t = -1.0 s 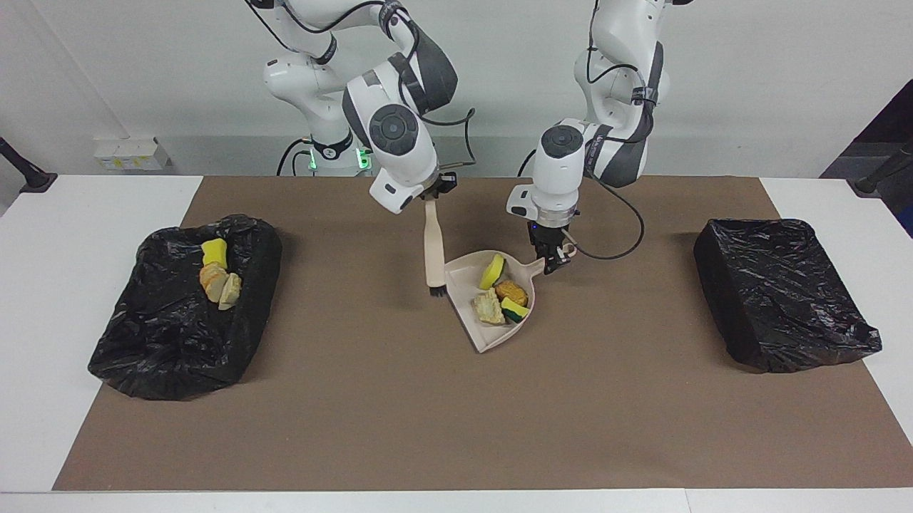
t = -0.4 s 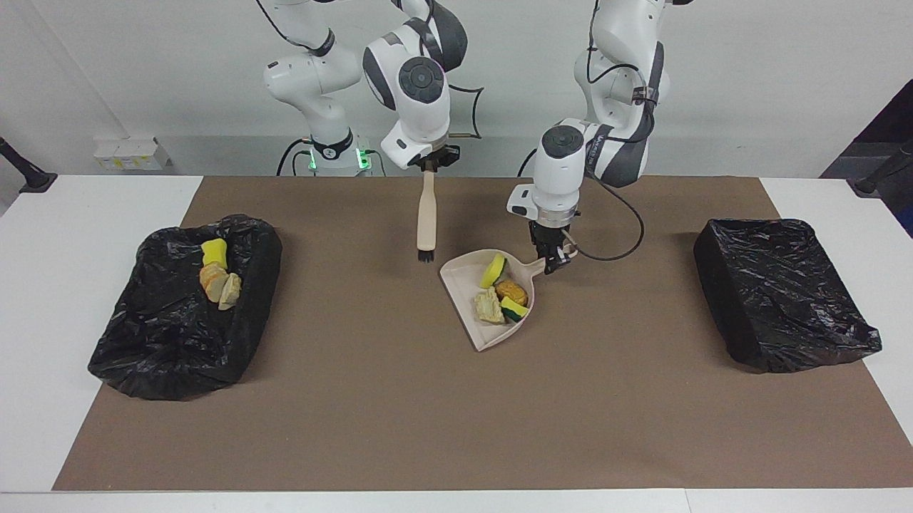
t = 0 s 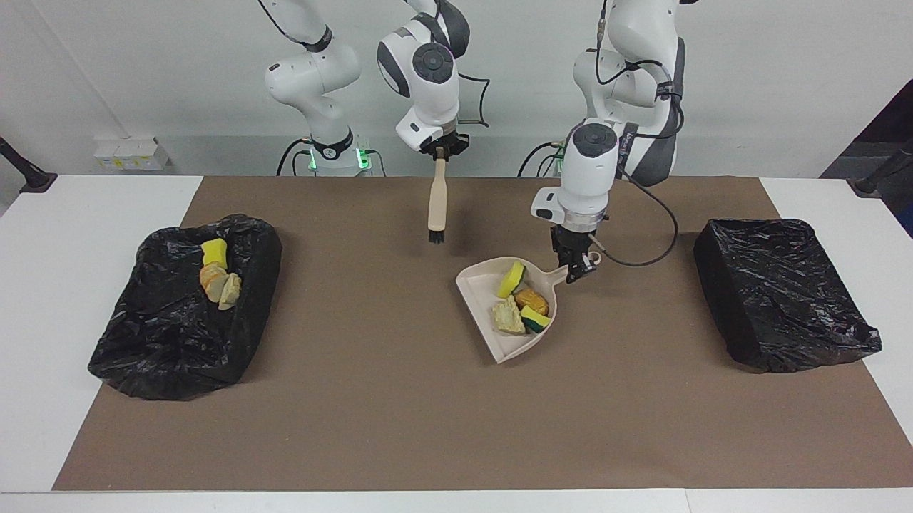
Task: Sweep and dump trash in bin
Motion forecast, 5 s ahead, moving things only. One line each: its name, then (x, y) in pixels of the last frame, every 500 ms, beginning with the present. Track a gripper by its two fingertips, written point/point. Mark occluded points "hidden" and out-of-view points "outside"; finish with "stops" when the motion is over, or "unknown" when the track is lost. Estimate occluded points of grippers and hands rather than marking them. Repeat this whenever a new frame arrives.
beige hand brush: (438, 195) (451, 200) (464, 204) stops
beige dustpan: (506, 305) (603, 307) (701, 308) (798, 283) (830, 262) (832, 255) (837, 250) (843, 242) (849, 235) (792, 249) (679, 286)
yellow sponge piece: (511, 278) (601, 280) (691, 281) (780, 256) (811, 236) (814, 229) (814, 227) (785, 238) (755, 249) hidden (743, 254)
yellow and green sponge piece: (535, 319) (638, 319) (742, 318) (842, 286) (874, 264) (874, 259) (871, 257) (847, 272) (823, 286) (813, 292) (813, 292)
brown bread roll: (531, 301) (627, 300) (725, 298) (818, 268) (850, 246) (853, 240) (850, 237) (821, 249) (792, 262) hidden (780, 266)
pale striped pastry: (508, 315) (608, 317) (709, 318) (810, 290) (839, 269) (838, 263) (836, 262) (810, 276) (784, 291) hidden (773, 296)
robot's left gripper: (565, 273)/(572, 282) (648, 283)/(658, 293) (747, 264)/(761, 273) (847, 228)/(865, 235) (878, 207)/(896, 214) (883, 200)/(900, 207) (889, 193)/(906, 200) (902, 186)/outside outside (840, 186)/(857, 194) (703, 221)/(719, 227)
robot's right gripper: (437, 159)/(447, 159) (456, 173)/(465, 174) (459, 173)/(468, 173) (457, 173)/(468, 173) (448, 177)/(479, 176) (421, 214)/(457, 217) (394, 230)/(434, 233) (338, 215)/(383, 219) (305, 206)/(352, 210) (265, 191)/(314, 197) (192, 171)/(243, 173)

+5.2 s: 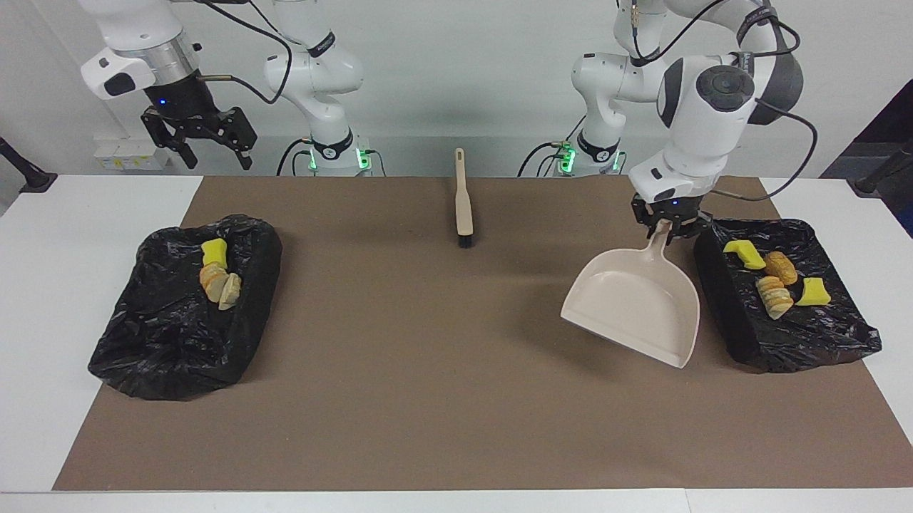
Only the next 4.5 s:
beige dustpan: (635, 301) (548, 333) (508, 347) (491, 349) (480, 350) stops
robot's left gripper: (656, 235)/(672, 240) (548, 271)/(563, 273) (493, 288)/(507, 288) (468, 298)/(481, 297) (464, 295)/(479, 294) (461, 294)/(500, 294) (538, 250)/(587, 254) (667, 204)/(721, 208) (704, 184)/(756, 190) (713, 176)/(766, 183)

